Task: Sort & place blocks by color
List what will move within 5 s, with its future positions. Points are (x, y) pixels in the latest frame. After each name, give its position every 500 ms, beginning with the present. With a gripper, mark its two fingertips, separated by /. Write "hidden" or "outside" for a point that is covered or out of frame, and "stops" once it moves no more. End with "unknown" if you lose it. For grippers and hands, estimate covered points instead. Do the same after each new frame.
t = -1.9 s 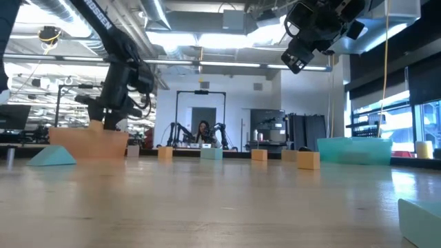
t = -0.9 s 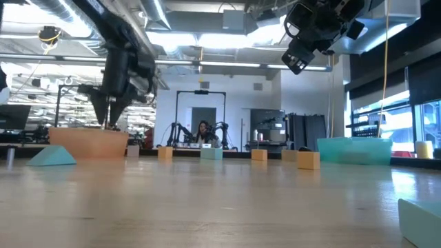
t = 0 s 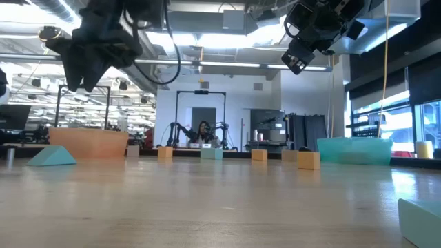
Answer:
teal triangular block: (52, 157) (52, 157) (54, 157) (56, 157) (57, 157) (58, 157) (60, 156) (61, 151) (64, 128) hidden hidden
robot's left gripper: (74, 91)/(87, 91) (60, 94)/(75, 96) (59, 110)/(71, 116) (49, 148)/(63, 152) (44, 145)/(58, 150) (42, 153)/(54, 159) (54, 160)/(67, 164) (52, 161)/(62, 164) (51, 113)/(55, 112) outside outside
robot's right gripper: (299, 40)/(289, 53) (300, 40)/(289, 53) (300, 40)/(289, 53) (300, 40)/(289, 53) (299, 40)/(288, 53) (299, 40)/(288, 53) (297, 39)/(287, 52) (297, 39)/(287, 52) (297, 39)/(286, 52) (315, 9)/(299, 24) (314, 11)/(298, 26)

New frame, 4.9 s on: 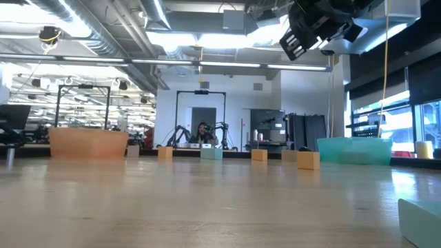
orange cube: (308, 161) (308, 161) (308, 161) (308, 161) (308, 161) (308, 161) (308, 161) (308, 161) (308, 161) (304, 159) (298, 160)
robot's left gripper: outside outside outside outside (71, 69)/(81, 63) (105, 77)/(114, 73) (114, 82)/(121, 80) stops
robot's right gripper: (315, 9)/(299, 24) (314, 11)/(298, 26) (314, 11)/(298, 26) (314, 11)/(298, 26) (309, 19)/(297, 37) (292, 71)/(295, 84) (311, 92)/(317, 101) (317, 125)/(323, 130) (315, 150)/(321, 152) (309, 153)/(314, 155) (302, 154)/(306, 156)

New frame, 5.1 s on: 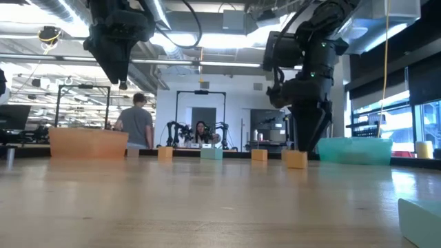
orange cube: (297, 160) (297, 160) (297, 160) (297, 160) (297, 160) (297, 160) (297, 160) (300, 160) (295, 157) (281, 138) (255, 97)
robot's left gripper: (117, 83)/(124, 81) (117, 83)/(124, 81) (117, 83)/(124, 81) (117, 83)/(124, 81) (117, 83)/(124, 81) (117, 83)/(124, 81) (117, 83)/(124, 81) (117, 83)/(124, 81) (117, 83)/(124, 81) (120, 83)/(124, 81) (161, 71)/(155, 72)
robot's right gripper: (302, 151)/(306, 153) (291, 140)/(295, 142) (289, 146)/(293, 148) (294, 147)/(299, 149) (292, 147)/(297, 148) (291, 146)/(296, 148) (290, 145)/(297, 149) (295, 159)/(302, 161) (290, 162)/(294, 163) (258, 133)/(262, 136) (221, 65)/(220, 74)

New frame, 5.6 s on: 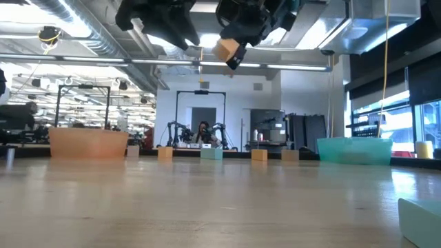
orange cube: (226, 50) (223, 43) (220, 37) (219, 34) (219, 33) (220, 33) (220, 35) (209, 46) (193, 54) (164, 63) (116, 89)
robot's left gripper: (199, 43)/(189, 47) (215, 20)/(204, 27) (216, 12)/(204, 19) (225, 18)/(213, 23) (225, 21)/(214, 26) (229, 27)/(217, 31) (228, 31)/(221, 34) (219, 43)/(211, 45) (203, 54)/(198, 54) (169, 62)/(170, 64) (117, 91)/(122, 93)
robot's right gripper: (222, 37)/(216, 48) (216, 25)/(210, 37) (217, 24)/(210, 36) (218, 23)/(211, 35) (217, 23)/(211, 35) (217, 22)/(210, 34) (217, 22)/(210, 34) (219, 21)/(210, 44) (244, 82)/(243, 95) (263, 105)/(266, 110) (262, 105)/(264, 110)

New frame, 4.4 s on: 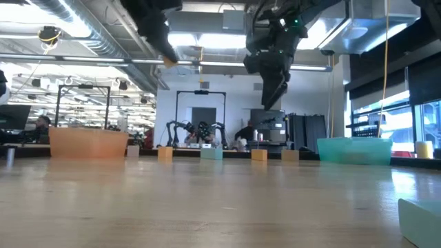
orange cube: (170, 59) (122, 86) (92, 121) hidden hidden hidden hidden hidden hidden hidden hidden
tan wooden block: (290, 156) (290, 156) (290, 156) (290, 156) (290, 156) (290, 156) (290, 156) (290, 156) (296, 147) (303, 136) (311, 125)
robot's left gripper: (176, 60)/(177, 61) (123, 87)/(127, 89) (87, 124)/(94, 127) (86, 136)/(95, 139) (101, 127)/(112, 127) (132, 95)/(141, 92) (139, 91)/(146, 87) stops
robot's right gripper: (263, 105)/(266, 110) (263, 105)/(265, 110) (260, 105)/(263, 110) (259, 104)/(261, 109) (257, 101)/(260, 108) (252, 99)/(257, 107) (266, 123)/(279, 125) (278, 147)/(290, 146) (283, 161)/(293, 160) (293, 159)/(296, 159) (308, 129)/(311, 128)

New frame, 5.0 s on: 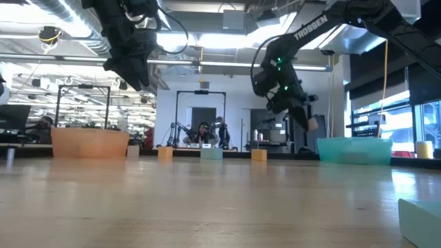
tan wooden block: (311, 125) (333, 107) (346, 132) hidden hidden hidden hidden hidden hidden hidden hidden
robot's left gripper: (141, 90)/(148, 86) (140, 90)/(147, 86) (140, 90)/(147, 86) (140, 90)/(147, 86) (141, 89)/(148, 85) (133, 77)/(130, 65) (146, 81)/(155, 78) (163, 103)/(174, 98) (161, 134)/(172, 131) (159, 135)/(171, 134) (161, 135)/(172, 135)
robot's right gripper: (308, 129)/(311, 128) (330, 107)/(333, 106) (342, 138)/(345, 136) (340, 141)/(347, 139) (322, 117)/(329, 117) (306, 88)/(309, 92) (304, 85)/(306, 89) (296, 82)/(298, 86) (294, 81)/(296, 85) (289, 79)/(291, 83) (285, 77)/(287, 81)

